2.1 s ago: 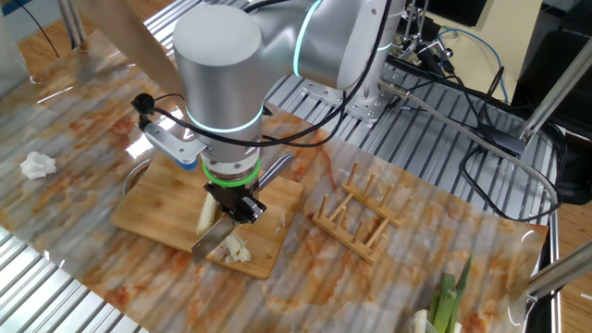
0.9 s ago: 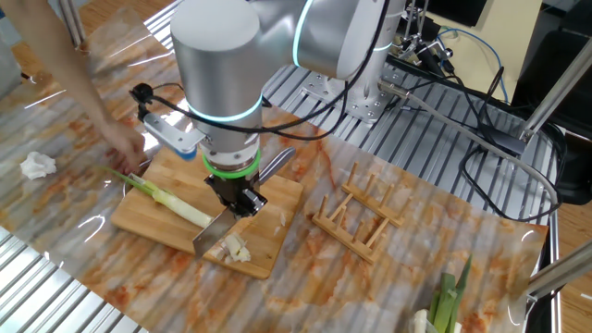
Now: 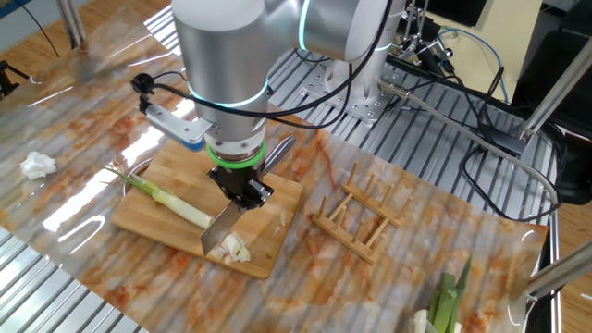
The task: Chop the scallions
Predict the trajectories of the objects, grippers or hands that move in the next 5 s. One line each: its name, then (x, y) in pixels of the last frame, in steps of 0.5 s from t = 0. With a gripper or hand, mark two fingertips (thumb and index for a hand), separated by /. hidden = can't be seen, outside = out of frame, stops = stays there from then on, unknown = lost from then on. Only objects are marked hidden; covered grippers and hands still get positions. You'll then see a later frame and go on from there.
steel kitchen knife: (244, 197) (245, 191) (242, 191) (234, 188) (227, 187) (224, 187) (222, 185) (218, 184) stops
gripper: (244, 208)/(244, 207) (245, 202)/(244, 201) (242, 202)/(242, 202) (235, 199)/(235, 199) (228, 198)/(227, 197) (226, 198)/(225, 198) (223, 197)/(223, 197) (220, 196)/(220, 196) stops

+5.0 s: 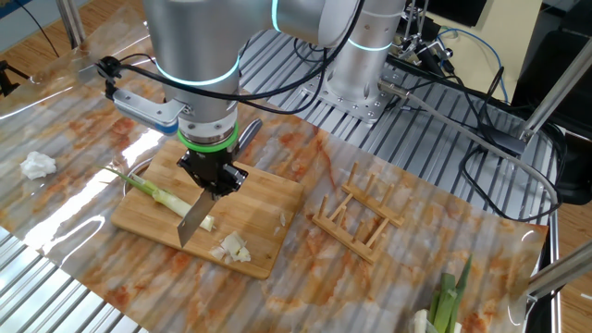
steel kitchen knife: (216, 184) (212, 182) (205, 180) (200, 182) (199, 183) (201, 185) (200, 189) (203, 193) stops
gripper: (217, 196)/(216, 195) (214, 194)/(213, 194) (207, 192)/(207, 192) (201, 193)/(200, 192) (201, 193)/(201, 193) (204, 196)/(203, 196) (202, 201)/(201, 201) (205, 204)/(204, 204) (207, 205)/(206, 205) stops

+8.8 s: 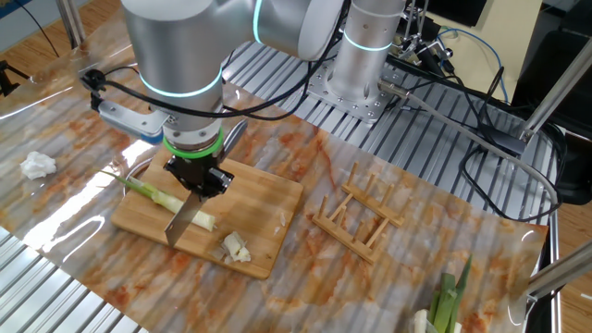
steel kitchen knife: (203, 184) (201, 187) (200, 189) (199, 192) (197, 194) (196, 197) (195, 199) (193, 202) (192, 204) (203, 199) (209, 191)
long scallion stalk: (168, 201) (166, 203) (163, 206) (160, 209) (157, 212) (155, 214) (152, 217) (149, 220) stops
gripper: (204, 197)/(203, 197) (209, 211)/(208, 211) (206, 215)/(206, 215) (200, 219)/(199, 219) (187, 226)/(186, 226) (171, 235)/(170, 235) (161, 240)/(161, 240) (157, 242)/(157, 241) (173, 234)/(173, 233) (214, 207)/(213, 207) (214, 203)/(214, 203)

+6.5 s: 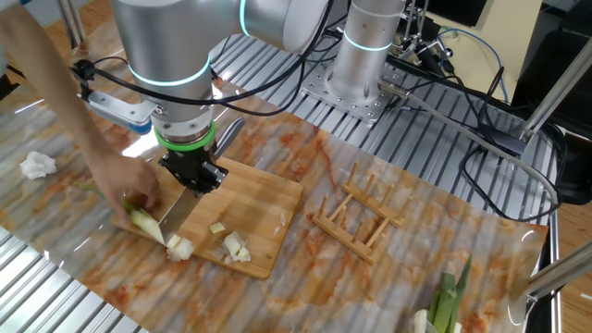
steel kitchen knife: (198, 182) (198, 182) (200, 181) (200, 181) (199, 181) (199, 181) (198, 181) (197, 181) (194, 175) (196, 168) (197, 168)
long scallion stalk: (146, 223) (167, 188) stops
human hand: (129, 224)/(146, 210) (153, 186)/(166, 179) outside outside outside outside outside outside outside outside outside
gripper: (200, 194)/(199, 194) (200, 194)/(199, 194) (203, 193)/(203, 193) (202, 192)/(201, 192) (199, 195)/(199, 194) (199, 194)/(199, 194) (200, 194)/(199, 194) (199, 194)/(199, 194) (193, 185)/(193, 185) (196, 180)/(196, 180) (205, 175)/(204, 175)

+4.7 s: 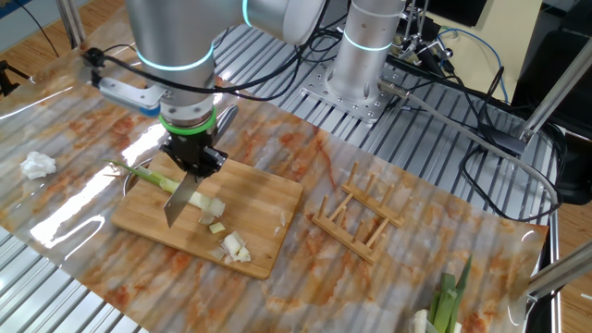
steel kitchen knife: (198, 166) (197, 169) (196, 171) (194, 174) (193, 177) (191, 180) (190, 182) (189, 185) (187, 188) (186, 190) (185, 193)
long scallion stalk: (173, 188) (170, 190) (167, 193) (164, 197) (161, 200) (158, 203) (155, 206) (151, 209) (148, 213) (145, 216) (142, 219)
gripper: (200, 179)/(199, 179) (206, 173)/(205, 173) (211, 189)/(211, 189) (210, 192)/(209, 191) (204, 198)/(204, 197) (193, 207)/(192, 207) (178, 221)/(178, 221) (167, 232)/(167, 232) (160, 239)/(160, 239) (157, 242)/(157, 241) (166, 233)/(166, 232)

